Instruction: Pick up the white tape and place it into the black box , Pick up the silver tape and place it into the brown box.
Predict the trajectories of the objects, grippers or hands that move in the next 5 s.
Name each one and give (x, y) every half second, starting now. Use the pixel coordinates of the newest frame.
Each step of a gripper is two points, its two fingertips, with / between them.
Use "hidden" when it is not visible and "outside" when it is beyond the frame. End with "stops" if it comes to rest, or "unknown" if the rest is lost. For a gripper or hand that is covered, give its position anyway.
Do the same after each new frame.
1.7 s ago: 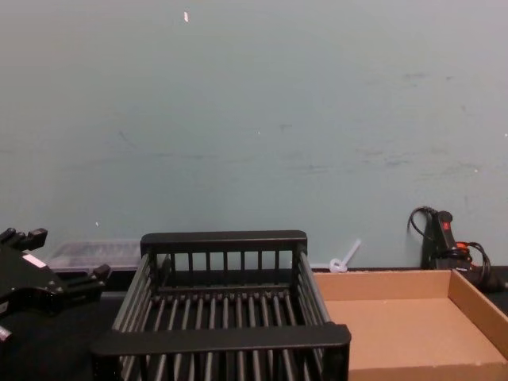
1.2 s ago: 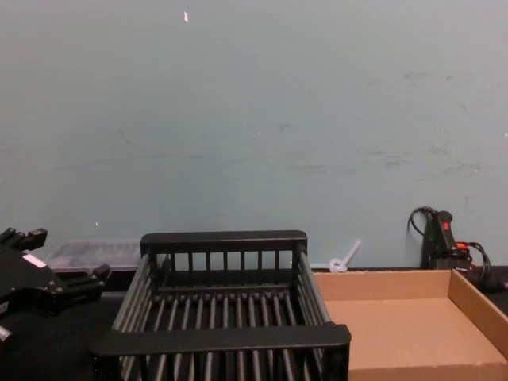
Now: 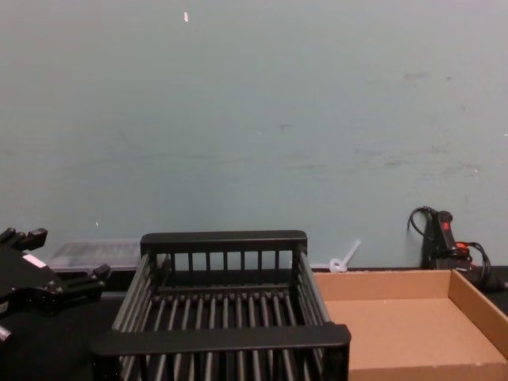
white tape roll: hidden (506, 379) (479, 343) (419, 312) (360, 282) (319, 276) (283, 277) (261, 294) (261, 336) (261, 353) (261, 353)
right gripper: outside outside (498, 318)/(506, 311) (436, 287)/(445, 280) (374, 256)/(383, 248) (333, 250)/(342, 243) (297, 250)/(306, 244) (273, 252)/(286, 243) (266, 258)/(292, 239) (258, 263)/(298, 234) (264, 259)/(311, 226)

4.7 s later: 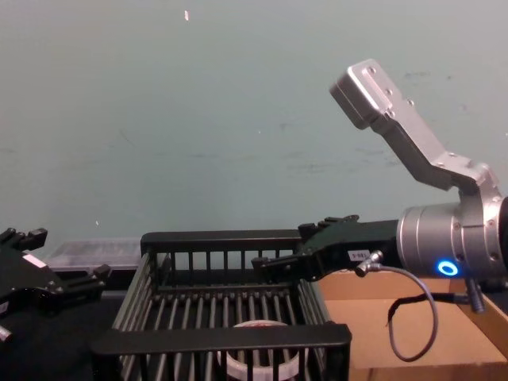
right gripper: (255, 265)/(302, 231) (271, 255)/(317, 222) (329, 259)/(376, 225) (377, 324)/(425, 285) (395, 379)/(443, 361) outside outside outside outside outside outside

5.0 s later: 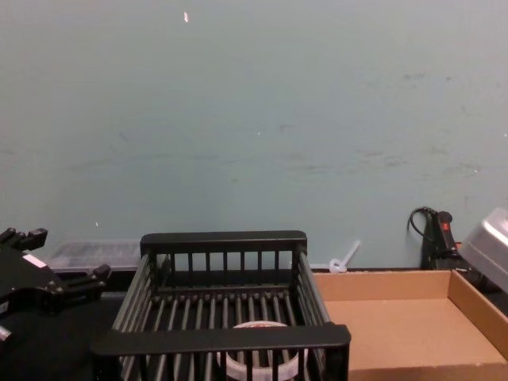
silver tape roll: hidden hidden hidden hidden hidden hidden (442, 316) (445, 309) (447, 320) (448, 344) (448, 345)
right gripper: outside outside outside outside outside outside (445, 300)/(458, 293) (448, 294)/(461, 287) (447, 292)/(464, 282) (440, 296)/(471, 278) (435, 294)/(480, 266)

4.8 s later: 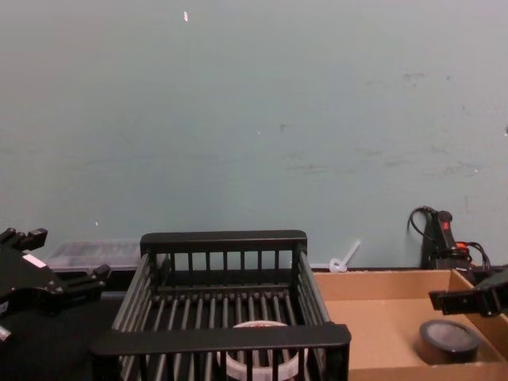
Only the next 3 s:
right gripper: (433, 300)/(477, 275) (436, 285)/(485, 254) (440, 270)/(493, 233) (440, 262)/(498, 224) (438, 266)/(500, 232) (436, 271)/(501, 240) (434, 273)/(502, 245)

